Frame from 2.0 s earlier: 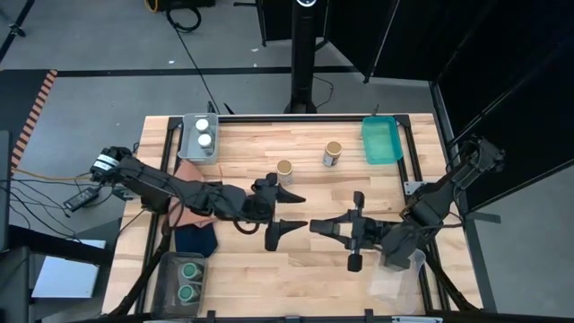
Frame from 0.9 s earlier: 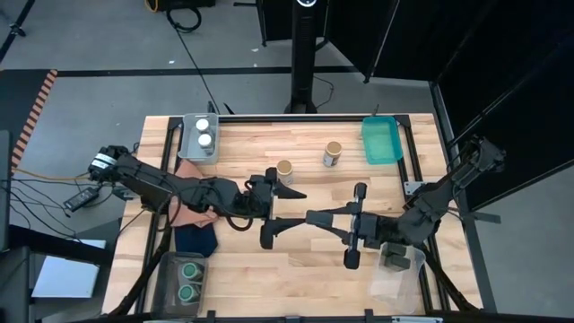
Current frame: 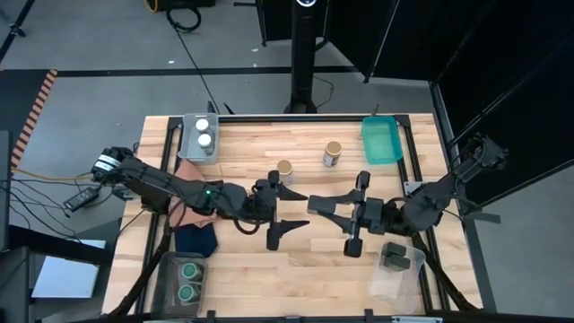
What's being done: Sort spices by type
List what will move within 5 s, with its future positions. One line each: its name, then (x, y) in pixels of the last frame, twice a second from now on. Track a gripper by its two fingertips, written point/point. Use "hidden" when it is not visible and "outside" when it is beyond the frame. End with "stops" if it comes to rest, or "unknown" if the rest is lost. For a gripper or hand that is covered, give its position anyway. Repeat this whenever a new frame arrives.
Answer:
dark rectangular spice tin: (321, 205) (318, 207) (313, 209) (313, 209) (313, 208) (314, 207) (312, 208) (308, 209) stops
robot's left gripper: (308, 198)/(309, 221) (310, 197)/(310, 221) (310, 202)/(309, 225) (310, 202)/(310, 218) (310, 204)/(310, 216) (310, 203)/(310, 215) (304, 204)/(305, 215) (297, 206)/(299, 217) stops
robot's right gripper: (318, 209)/(320, 198) (316, 213)/(317, 202) (311, 215)/(312, 204) (311, 214)/(312, 204) (310, 216)/(311, 200) (321, 206)/(327, 185) (341, 209)/(342, 188) (321, 232)/(317, 209) (314, 219)/(313, 196) (309, 217)/(307, 195) (307, 217)/(305, 198)

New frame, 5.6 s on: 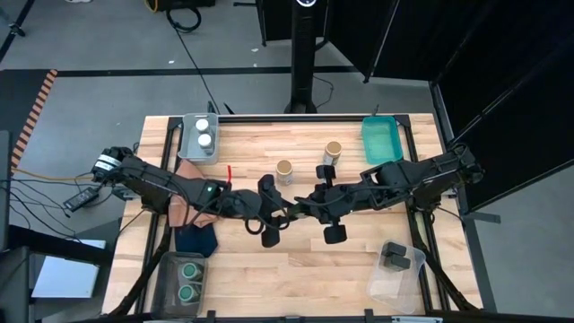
dark rectangular spice tin: (307, 210) (311, 214) (340, 230) (370, 246) (393, 258) hidden hidden hidden hidden hidden hidden
robot's left gripper: (296, 206)/(297, 217) (291, 208)/(292, 228) (289, 207)/(291, 227) (289, 206)/(291, 226) (289, 202)/(292, 222) (289, 200)/(292, 219) (289, 199)/(293, 218) (289, 198)/(293, 217) (289, 196)/(293, 215) (289, 195)/(293, 214) (280, 179)/(289, 194)
robot's right gripper: (307, 214)/(306, 204) (317, 216)/(315, 206) (370, 253)/(370, 243) (396, 269)/(401, 261) (398, 275)/(403, 267) (394, 275)/(398, 266) (389, 273)/(392, 264) (388, 271)/(391, 262) (387, 278)/(390, 264) (392, 273)/(396, 256) (368, 232)/(377, 215)

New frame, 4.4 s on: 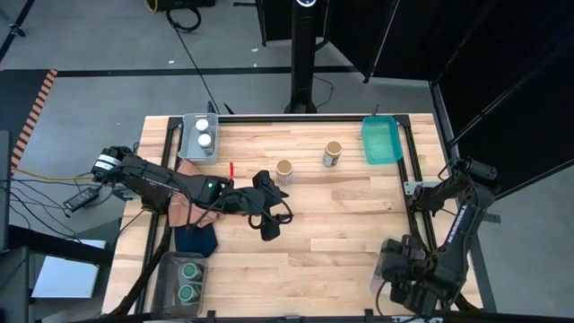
spice jar with gold lid: (332, 153) (332, 153) (332, 153) hidden (332, 153) (332, 153) (332, 153) (347, 140) (361, 126) (372, 121) (378, 122)
robot's left gripper: (289, 195)/(293, 215) (282, 182)/(291, 197) (278, 179)/(287, 194) (273, 173)/(280, 187) (270, 162)/(278, 175) (269, 157)/(277, 170) (269, 155)/(277, 168) (267, 153)/(276, 165) (265, 142)/(275, 153) (263, 136)/(272, 148) (260, 131)/(269, 143)
robot's right gripper: (390, 276)/(394, 259) (375, 242)/(383, 225) (349, 173)/(362, 159) (329, 146)/(343, 133) (324, 148)/(336, 133) (325, 155)/(337, 141) (330, 157)/(341, 144) (332, 158)/(341, 146) (352, 137)/(363, 127) (367, 125)/(381, 119) (372, 121)/(386, 116)

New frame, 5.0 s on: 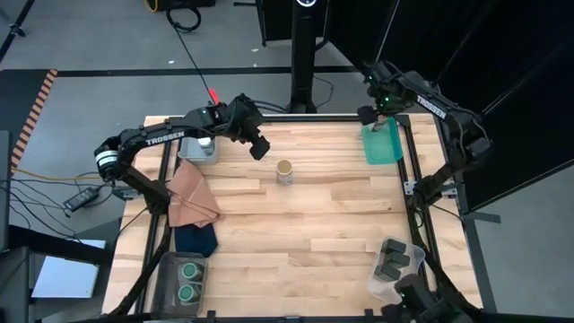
robot's left gripper: (260, 131)/(269, 143) (260, 131)/(269, 143) (261, 130)/(269, 142) (261, 130)/(270, 142) (255, 135)/(264, 147) stops
robot's right gripper: (372, 121)/(386, 116) (368, 123)/(381, 118) (367, 123)/(382, 118) (353, 101)/(367, 95) (302, 137)/(309, 119) (284, 152)/(288, 133) (274, 169)/(277, 149) (279, 175)/(282, 155) stops

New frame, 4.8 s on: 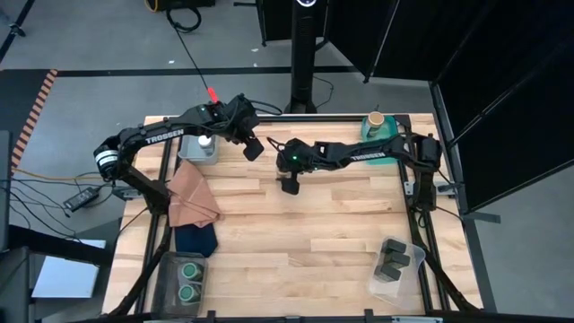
spice jar with gold lid: (284, 172) (299, 163) (314, 154) (329, 145) (354, 144) (379, 144) stops
robot's left gripper: (251, 134)/(260, 146) (252, 134)/(260, 146) (251, 134)/(260, 146) (251, 134)/(261, 145) (254, 131)/(264, 142) (255, 130)/(265, 141) (255, 130)/(265, 141) (255, 130)/(265, 141) (260, 129)/(269, 140) (281, 131)/(285, 142) (268, 98)/(271, 113)
robot's right gripper: (277, 179)/(280, 160) (279, 173)/(283, 159) (280, 163)/(288, 151) (318, 148)/(329, 139) (366, 137)/(381, 132) (377, 136)/(392, 135) (372, 141)/(387, 141) (369, 144)/(387, 144) (361, 132)/(379, 129) (364, 115)/(381, 109) (377, 124)/(389, 111)

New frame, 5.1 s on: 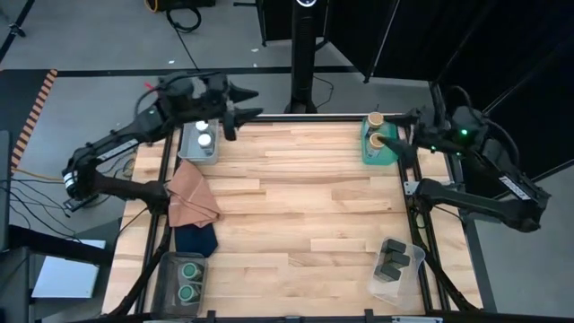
robot's left gripper: (261, 94)/(265, 110) (253, 117)/(248, 135) (240, 129)/(232, 146) (240, 132)/(233, 148) (230, 142)/(224, 158) (220, 144)/(217, 156) (217, 141)/(218, 152) (214, 145)/(218, 157) (212, 157)/(214, 170) (216, 168)/(217, 183) (219, 175)/(218, 191)
robot's right gripper: (376, 136)/(383, 118) (381, 160)/(371, 144) (392, 154)/(390, 144) (385, 150)/(380, 137) (371, 161)/(368, 148) (367, 162)/(365, 151) (367, 167)/(363, 155) (365, 167)/(363, 154) (364, 163)/(363, 151) (361, 176)/(360, 160) (361, 176)/(360, 161)

